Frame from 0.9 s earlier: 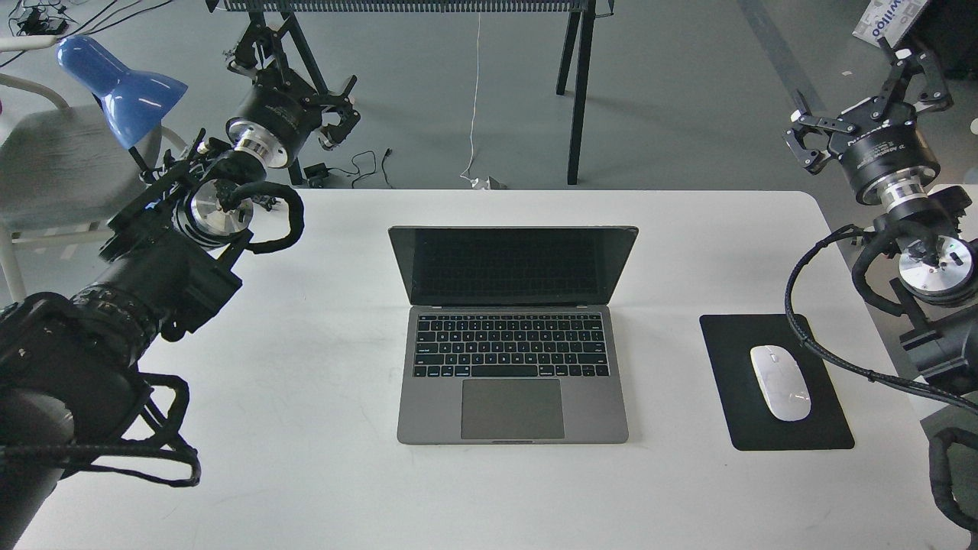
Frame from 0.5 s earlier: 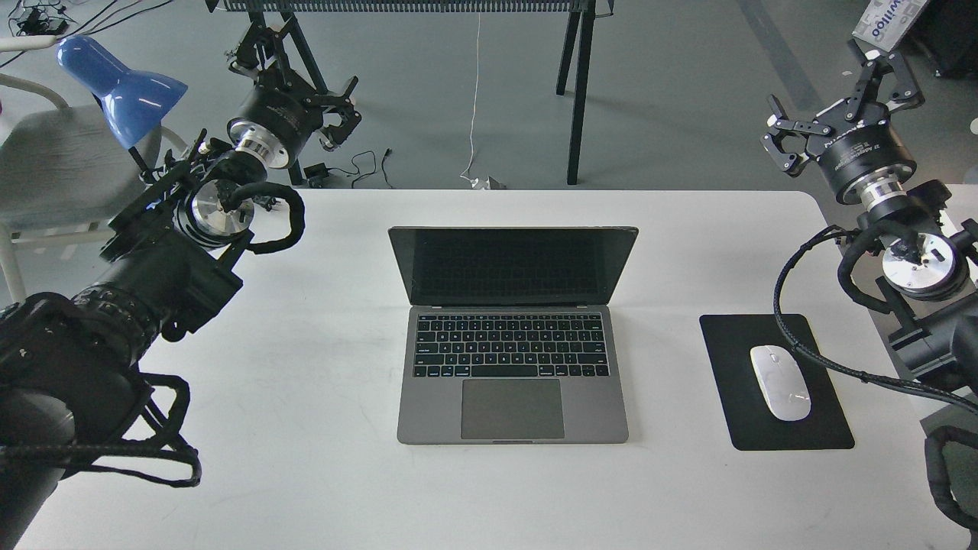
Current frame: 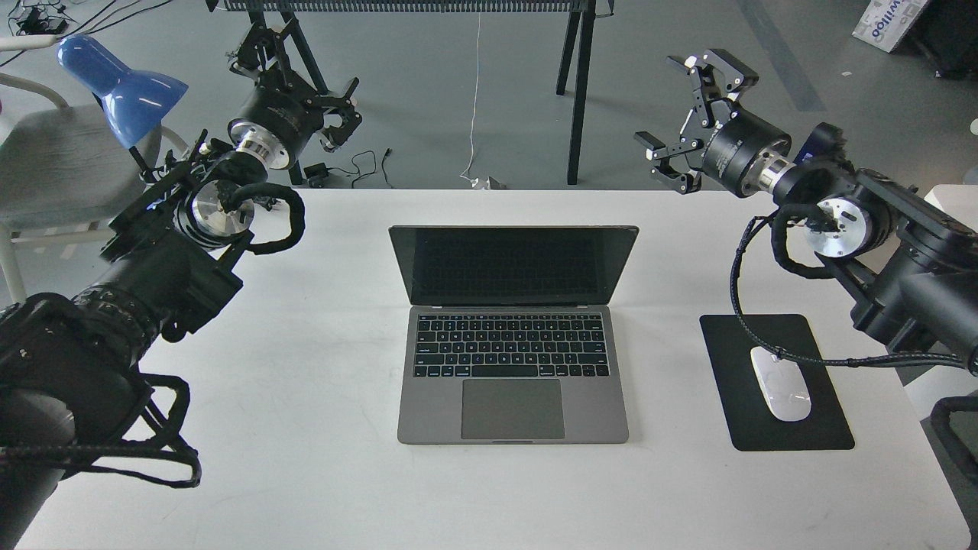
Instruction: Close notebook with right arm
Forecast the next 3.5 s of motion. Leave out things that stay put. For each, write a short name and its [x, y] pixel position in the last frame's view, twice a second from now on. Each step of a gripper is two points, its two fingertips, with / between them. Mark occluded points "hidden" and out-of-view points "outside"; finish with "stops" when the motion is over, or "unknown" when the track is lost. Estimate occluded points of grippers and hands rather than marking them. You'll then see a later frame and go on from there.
gray laptop: [512, 335] [512, 351] [512, 370] stops
robot's right gripper: [661, 68]/[634, 137] [605, 142]/[596, 210] [594, 230]/[600, 290] [588, 300]/[603, 353] [581, 329]/[602, 378] [583, 354]/[607, 400] [595, 306]/[614, 356] [745, 72]/[716, 141]

